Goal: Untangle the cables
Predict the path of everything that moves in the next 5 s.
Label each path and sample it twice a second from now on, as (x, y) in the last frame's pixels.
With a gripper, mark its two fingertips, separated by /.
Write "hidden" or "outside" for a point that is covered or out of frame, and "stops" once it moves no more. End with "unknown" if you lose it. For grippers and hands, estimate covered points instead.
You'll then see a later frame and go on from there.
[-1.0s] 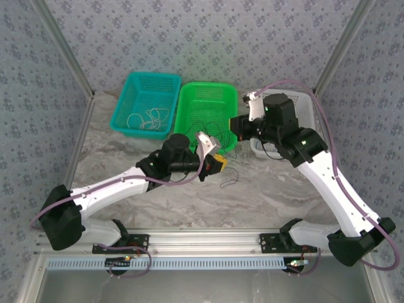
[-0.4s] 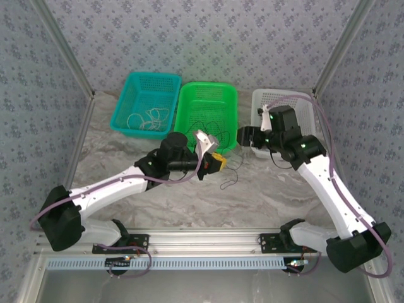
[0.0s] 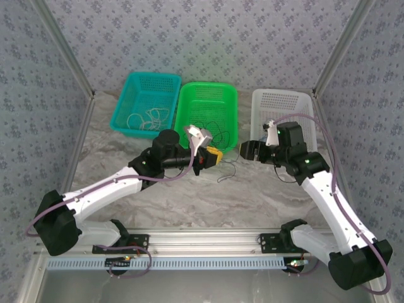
thin black cable: (230, 165) (228, 164) (227, 158) (224, 157) (229, 160) (232, 164) (236, 164) (231, 148) (218, 131) (210, 125) (206, 126)
robot's left gripper: (222, 155)/(222, 155) (222, 154)/(222, 154) (221, 156)/(221, 156) (214, 155)/(214, 156) (219, 160)/(219, 160) (222, 165)/(222, 166) (224, 159)/(224, 160) (214, 142)/(214, 142) (211, 123)/(211, 123) (207, 105)/(208, 105) (209, 94)/(209, 94)
robot's right gripper: (241, 149)/(256, 151) (229, 151)/(239, 153) (246, 137)/(246, 137) (253, 126)/(254, 125) (256, 130)/(258, 128) (253, 131)/(257, 128) (255, 133)/(267, 127) (261, 140)/(269, 137) (261, 142)/(263, 141) (257, 139)/(282, 135) (259, 142)/(284, 139)

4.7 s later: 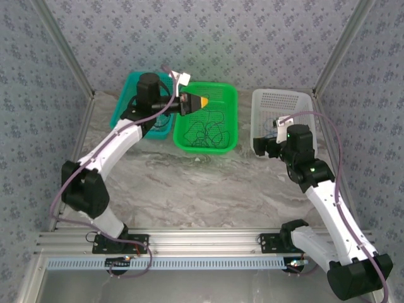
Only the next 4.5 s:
robot's left gripper: (207, 101)/(207, 101) (208, 93)/(209, 93) (200, 109)/(213, 110) (156, 99)/(175, 100) (131, 114)/(152, 113) (122, 129)/(145, 128) (115, 141)/(137, 140) (116, 146)/(137, 144) stops
robot's right gripper: (258, 139)/(283, 135) (259, 144)/(284, 142) (262, 147)/(286, 145) (268, 138)/(292, 139) (271, 142)/(294, 144) (273, 141)/(295, 143) (270, 140)/(293, 141) (269, 137)/(292, 138) stops

